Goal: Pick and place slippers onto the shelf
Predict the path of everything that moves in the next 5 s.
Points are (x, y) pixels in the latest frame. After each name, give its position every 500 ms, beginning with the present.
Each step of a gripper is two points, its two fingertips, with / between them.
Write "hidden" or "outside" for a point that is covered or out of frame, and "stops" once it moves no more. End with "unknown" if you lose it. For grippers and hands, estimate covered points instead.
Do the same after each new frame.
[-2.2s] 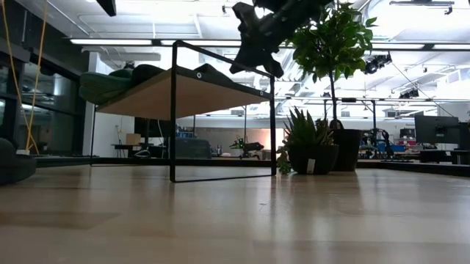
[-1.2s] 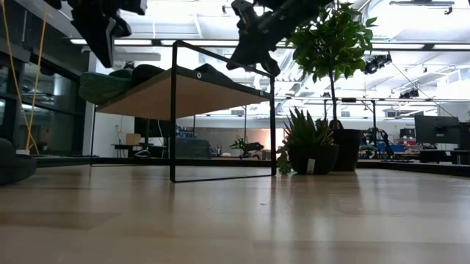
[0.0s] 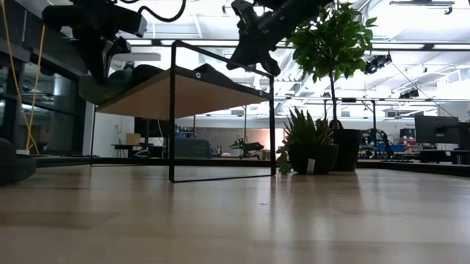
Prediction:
dark gray slipper: (183, 79) (178, 79) (172, 78) stops
robot's left gripper: (105, 85)/(105, 85) (109, 85)/(109, 85) (111, 85)/(111, 85) (111, 85)/(111, 85) (107, 73)/(107, 73) (116, 58)/(116, 58) (127, 54)/(127, 53) (154, 38)/(154, 38) (174, 45)/(176, 42) (186, 46)/(196, 33) (186, 61)/(198, 50)
robot's right gripper: (229, 67)/(229, 67) (234, 73)/(234, 73) (232, 82)/(232, 82) (224, 78)/(224, 79) (229, 78)/(229, 78) (228, 76)/(228, 76) (223, 71)/(223, 71) (221, 59)/(221, 59) (257, 5)/(257, 5) outside outside

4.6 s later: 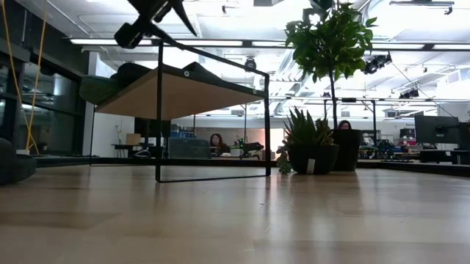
robot's left gripper: (184, 48)/(195, 36) (188, 64)/(200, 54) (191, 66)/(203, 56) (191, 66)/(199, 59) (194, 64)/(195, 63) (189, 67)/(189, 67) (184, 67)/(184, 67) (181, 68)/(184, 66) (171, 69)/(180, 63) (160, 37)/(167, 29) outside

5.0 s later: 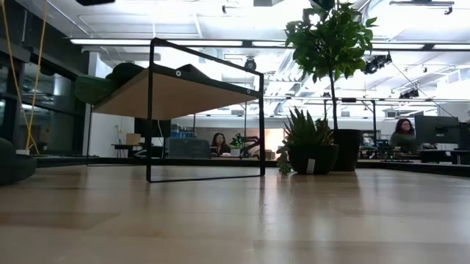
dark gray slipper: (7, 163) (7, 163) (7, 163) (7, 163) (7, 163) (7, 163) (7, 163) (7, 163) (9, 163) (12, 163) (17, 149)
robot's right gripper: outside outside (290, 6)/(290, 6) (291, 9)/(291, 9) (301, 17)/(301, 17) (302, 17)/(302, 17) stops

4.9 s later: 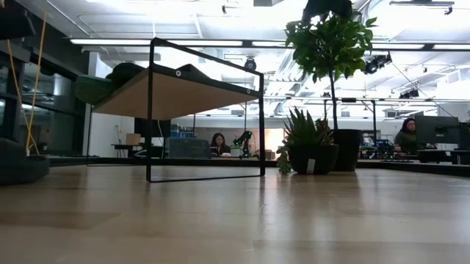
wooden shelf with black frame: (171, 100) (171, 100) (172, 101) (178, 101) (182, 102) (182, 102) (182, 102) (182, 102) (182, 102) (185, 102) (188, 102)
green slipper: (109, 88) (109, 88) (110, 88) (113, 88) (115, 88) stops
dark gray slipper: (165, 78) (165, 78) (166, 79) (172, 79) (175, 79) (175, 79) (175, 79) (175, 79) (175, 79) (178, 79) (181, 79)
dark gray slipper: (15, 164) (25, 91) (33, 33) hidden (194, 1) (195, 5) (200, 10) (205, 17) (210, 25) (212, 34) (213, 43)
robot's left gripper: outside outside outside outside outside outside outside (228, 7)/(228, 7) (230, 19)/(230, 19) (230, 39)/(230, 39) (235, 39)/(235, 39)
robot's right gripper: (303, 21)/(303, 21) (304, 22)/(304, 22) (305, 23)/(305, 23) (305, 23)/(305, 23) (307, 25)/(307, 25) (307, 24)/(307, 24) (311, 27)/(311, 27) (312, 29)/(312, 29) stops

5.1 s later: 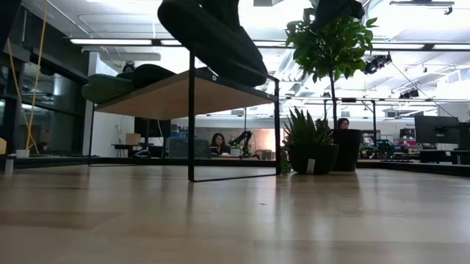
dark gray slipper: (213, 43) (212, 43) (211, 43) (224, 67) (224, 68) (224, 68) (224, 68) (224, 68) (222, 68) (215, 68) (213, 69)
robot's left gripper: (235, 39)/(235, 39) (235, 39)/(234, 39) (235, 39)/(234, 40) (238, 37)/(231, 41) (223, 40)/(219, 42) outside outside outside stops
robot's right gripper: (313, 31)/(313, 31) (313, 31)/(313, 31) (313, 31)/(313, 31) (312, 30)/(312, 30) (311, 30)/(311, 30) (286, 17)/(286, 17) (277, 54)/(277, 55) (274, 54)/(274, 54) (262, 68)/(262, 68) (259, 68)/(259, 68) (250, 60)/(250, 60)

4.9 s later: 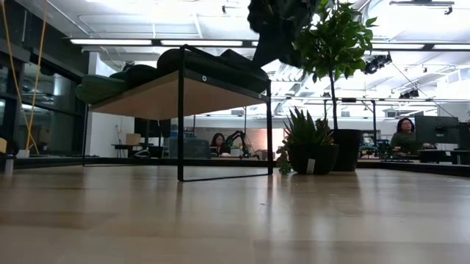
robot's right gripper: (254, 68)/(254, 68) (265, 56)/(265, 56) (264, 69)/(264, 69) (254, 52)/(254, 52) (254, 47)/(260, 57) (252, 49)/(260, 60) (246, 61)/(254, 72) (241, 56)/(249, 68) (243, 57)/(247, 64) (245, 60)/(246, 62) (245, 59)/(246, 61)

